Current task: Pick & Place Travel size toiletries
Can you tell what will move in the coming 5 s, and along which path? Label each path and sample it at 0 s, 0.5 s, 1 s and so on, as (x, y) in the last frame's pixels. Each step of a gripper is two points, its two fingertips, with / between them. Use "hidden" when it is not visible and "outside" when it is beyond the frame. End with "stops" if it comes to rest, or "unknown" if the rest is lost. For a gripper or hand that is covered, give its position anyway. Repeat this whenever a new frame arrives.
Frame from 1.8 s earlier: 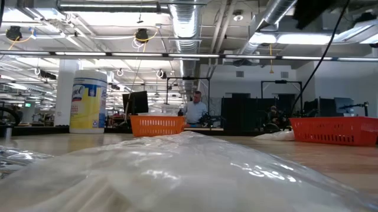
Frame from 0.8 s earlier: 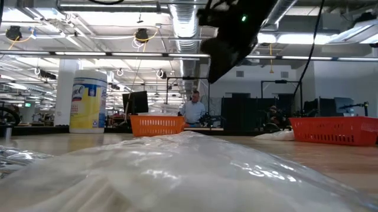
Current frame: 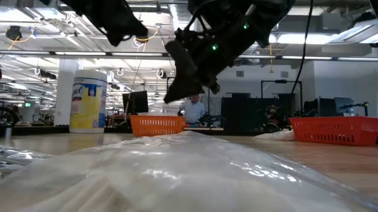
robot's left gripper: (148, 32)/(148, 32) (153, 71)/(153, 71) (153, 79)/(153, 79) (153, 82)/(153, 82) (152, 84)/(152, 84) (152, 84)/(152, 83) (152, 83)/(152, 83) (149, 95)/(149, 95) (151, 129)/(156, 122) (149, 131)/(157, 120) (151, 139)/(159, 127)
robot's right gripper: (165, 99)/(165, 99) (166, 123)/(166, 123) (169, 138)/(169, 138) (171, 140)/(171, 140) (166, 130)/(166, 130) (172, 136)/(172, 136) (168, 135)/(168, 135) (167, 142)/(167, 142) (168, 149)/(168, 149) (170, 150)/(170, 150) (171, 154)/(171, 154)

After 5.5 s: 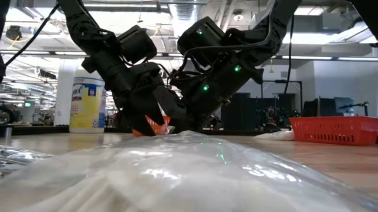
robot's left gripper: (155, 135)/(163, 123) (154, 136)/(163, 123) (154, 137)/(165, 123) (154, 137)/(167, 124) (146, 140)/(158, 126) (145, 124)/(155, 108) (136, 130)/(136, 129) (135, 139)/(135, 139) (132, 146)/(132, 146) (124, 150)/(124, 150) (120, 153)/(121, 153)
robot's right gripper: (170, 154)/(170, 154) (166, 151)/(166, 151) (165, 150)/(165, 150) (157, 143)/(157, 143) (155, 141)/(155, 141) (155, 139)/(155, 139) (155, 138)/(155, 138) (155, 139)/(155, 139) (166, 125)/(170, 121) (167, 123)/(170, 115) (158, 142)/(159, 130)

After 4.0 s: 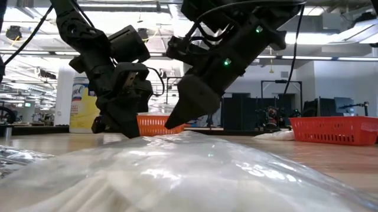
robot's left gripper: (132, 146)/(132, 146) (124, 150)/(124, 150) (120, 153)/(121, 153) (121, 152)/(121, 152) (127, 145)/(127, 145) (129, 120)/(129, 120) (145, 102)/(145, 102) (137, 123)/(138, 121) (123, 119)/(123, 112) (110, 149)/(110, 149) (104, 151)/(104, 151)
robot's right gripper: (166, 125)/(170, 121) (167, 123)/(170, 115) (158, 142)/(159, 130) (156, 142)/(158, 128) (158, 133)/(159, 130) (150, 134)/(150, 134) (154, 128)/(154, 128) (158, 126)/(158, 126) (159, 130)/(159, 130) (158, 128)/(158, 128) (157, 131)/(157, 131)

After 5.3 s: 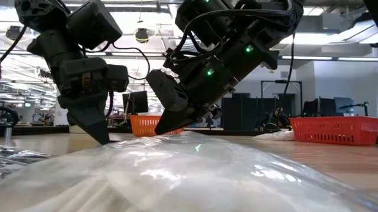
robot's left gripper: (106, 144)/(106, 144) (113, 129)/(113, 129) (132, 119)/(132, 119) (126, 131)/(126, 131) (126, 132)/(126, 132) (120, 141)/(120, 141) (122, 137)/(122, 137) (122, 138)/(122, 138) (119, 142)/(119, 142) (115, 144)/(115, 144) (112, 155)/(112, 155)
robot's right gripper: (157, 131)/(157, 131) (153, 119)/(153, 119) (165, 100)/(167, 102) (164, 112)/(177, 116) (161, 121)/(177, 120) (153, 134)/(169, 131) (153, 134)/(170, 131) (155, 136)/(171, 133) stops

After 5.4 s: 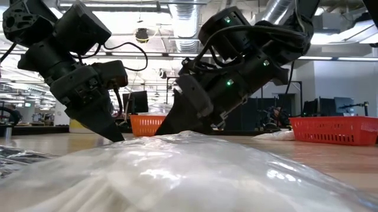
comb in clear wrapper: hidden hidden hidden (153, 139) (153, 136) (152, 137) (152, 138) (149, 136) (144, 130) (139, 124) (143, 117)
robot's left gripper: (112, 155)/(112, 155) (113, 154)/(113, 154) (115, 154)/(115, 154) (115, 153)/(115, 153) (116, 153)/(116, 153) (116, 153)/(116, 153) (118, 152)/(118, 152) (119, 151)/(119, 151) (127, 118)/(127, 118) (130, 102)/(130, 102) (126, 88)/(126, 88)
robot's right gripper: (158, 140)/(176, 143) (155, 138)/(169, 146) (151, 130)/(162, 142) (145, 121)/(156, 135) (144, 124)/(155, 138) (126, 130)/(138, 146) (131, 136)/(141, 148) (135, 142)/(140, 147) (135, 142)/(138, 145) (134, 140)/(134, 141) (134, 132)/(135, 133)

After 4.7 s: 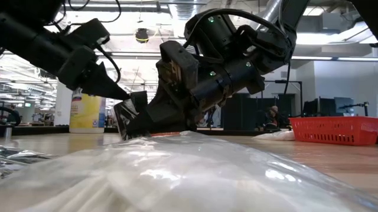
comb in clear wrapper: (136, 122) (147, 113) (174, 105) (225, 91) (272, 82) (313, 87) (331, 95) (336, 106) hidden hidden hidden
robot's left gripper: (130, 98)/(130, 98) (124, 82)/(124, 82) stops
robot's right gripper: (134, 139)/(134, 140) (142, 127)/(143, 128) (175, 116)/(175, 116) (227, 95)/(228, 95) (275, 89)/(276, 89) (315, 90)/(315, 90) (333, 93)/(333, 93) (342, 111)/(342, 111) (340, 112)/(343, 111) (319, 95)/(322, 94) (280, 88)/(281, 88)

